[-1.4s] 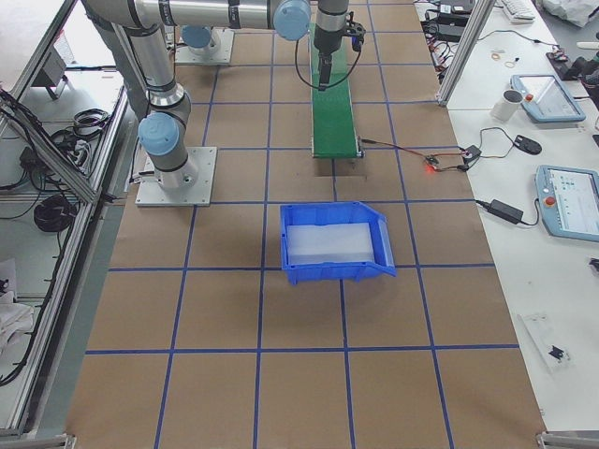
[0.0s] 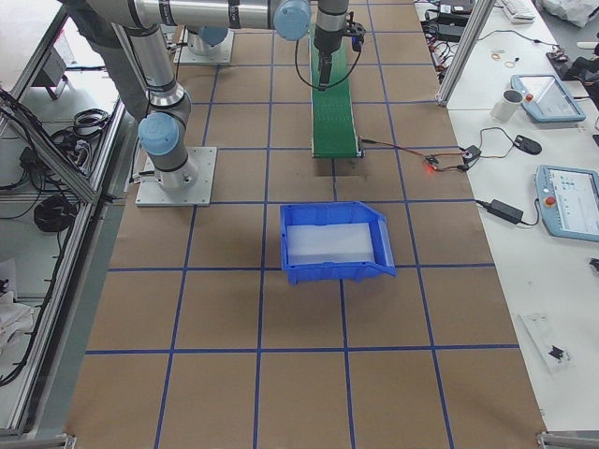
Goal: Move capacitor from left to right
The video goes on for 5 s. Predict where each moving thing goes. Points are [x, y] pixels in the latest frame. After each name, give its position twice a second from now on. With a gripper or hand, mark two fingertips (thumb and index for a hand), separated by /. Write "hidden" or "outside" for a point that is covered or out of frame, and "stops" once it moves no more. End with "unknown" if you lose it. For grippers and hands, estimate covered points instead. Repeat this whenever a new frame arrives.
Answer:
robot's left gripper: outside outside outside outside outside outside/[291, 0] outside/[290, 3] outside/[291, 3] outside/[291, 4] [290, 0]/[291, 4] outside

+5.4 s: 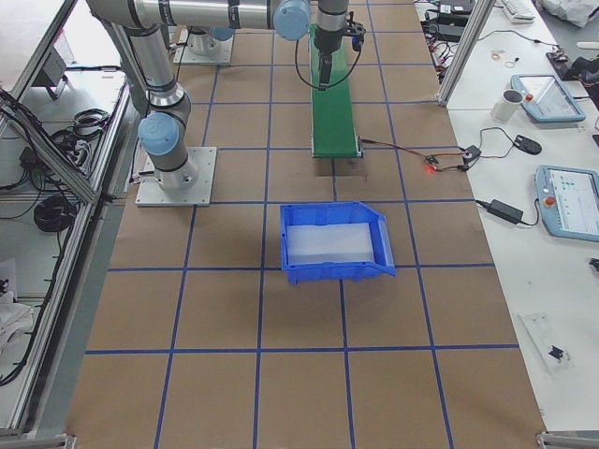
robot's left gripper: outside outside [314, 3]/[314, 8] [316, 14]/[315, 19] [319, 23]/[319, 27] [326, 26]/[326, 30] [330, 31]/[330, 35] [331, 33]/[331, 37] [334, 31]/[334, 36] [336, 21]/[337, 33] outside/[350, 9]

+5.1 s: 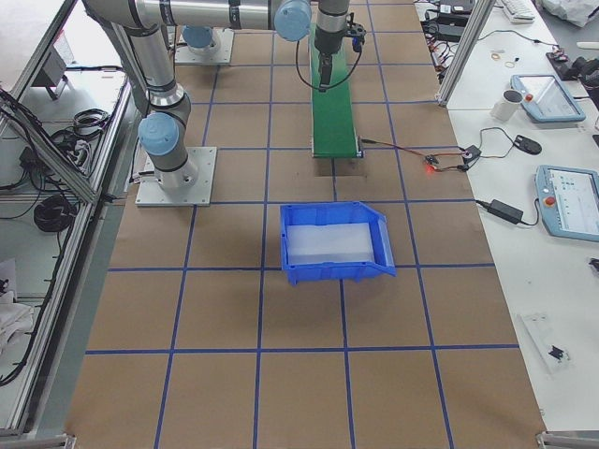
hand on the left: outside outside outside outside outside outside outside outside [40, 265]/[51, 269] [36, 258]/[44, 263] [28, 247]/[33, 252]
hand on the right: outside outside outside [90, 128]/[93, 136] [85, 186]/[82, 195] outside outside outside [40, 285]/[53, 289] [36, 286]/[50, 289] [30, 286]/[46, 289]
robot's left gripper: outside/[351, 7] outside outside outside outside outside outside stops
robot's right gripper: [322, 74]/[322, 92] [324, 76]/[324, 94] [327, 83]/[328, 102] [328, 92]/[329, 112] [329, 95]/[329, 115] [330, 98]/[330, 117] [331, 104]/[332, 123] [330, 110]/[330, 129] stops

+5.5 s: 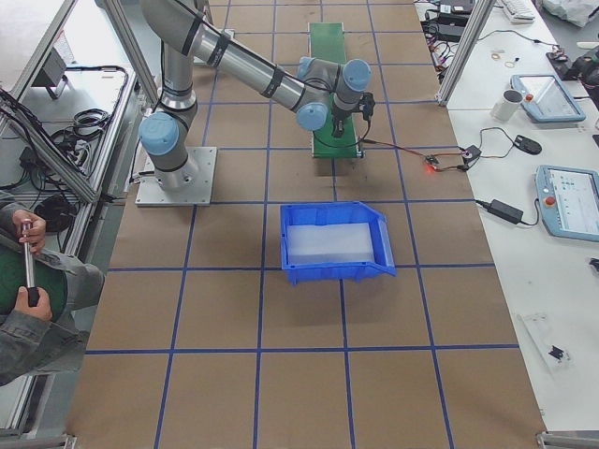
small dark capacitor: [338, 133] [339, 135] [341, 136] [344, 136] [346, 137] [342, 161] [337, 191] [334, 213] [333, 231] [335, 240] [337, 242]
robot's right gripper: [334, 115]/[334, 135] [336, 117]/[336, 137] [338, 120]/[338, 139] [337, 128]/[337, 136] [343, 132]/[343, 140] [345, 143]/[345, 150] [338, 184]/[339, 192] [327, 216]/[329, 224] [327, 233]/[328, 242] [331, 238]/[332, 246] [335, 239]/[336, 248]

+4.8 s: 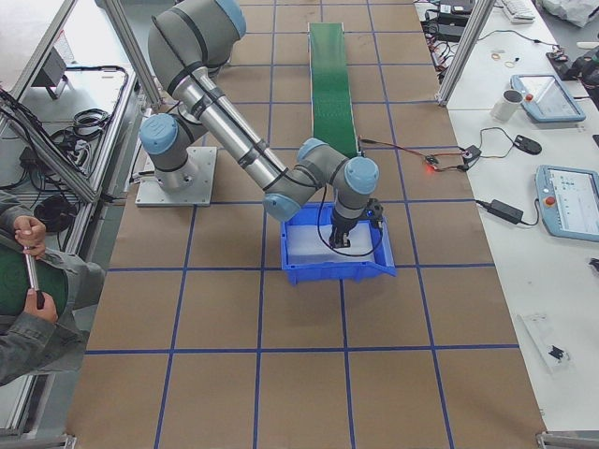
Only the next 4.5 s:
hand on the left: [16, 232]/[18, 238] [16, 232]/[18, 238] [17, 232]/[19, 238] [17, 232]/[19, 237] [18, 231]/[20, 237] [15, 231]/[17, 237] [15, 231]/[19, 237] [16, 230]/[22, 237] [21, 228]/[31, 236] [29, 225]/[42, 234]
hand on the right: [31, 289]/[44, 293] [31, 289]/[44, 292] [32, 288]/[45, 292] [32, 288]/[45, 292] [33, 287]/[46, 291] [30, 288]/[43, 292] [29, 286]/[43, 289] [29, 283]/[43, 286] [31, 275]/[46, 279] [34, 263]/[49, 269]
robot's right gripper: [334, 239]/[335, 248] [335, 238]/[337, 248] [334, 237]/[337, 253] [341, 218]/[344, 237] [341, 178]/[340, 203] [341, 127]/[338, 149] [339, 86]/[336, 106] [334, 72]/[331, 90] stops

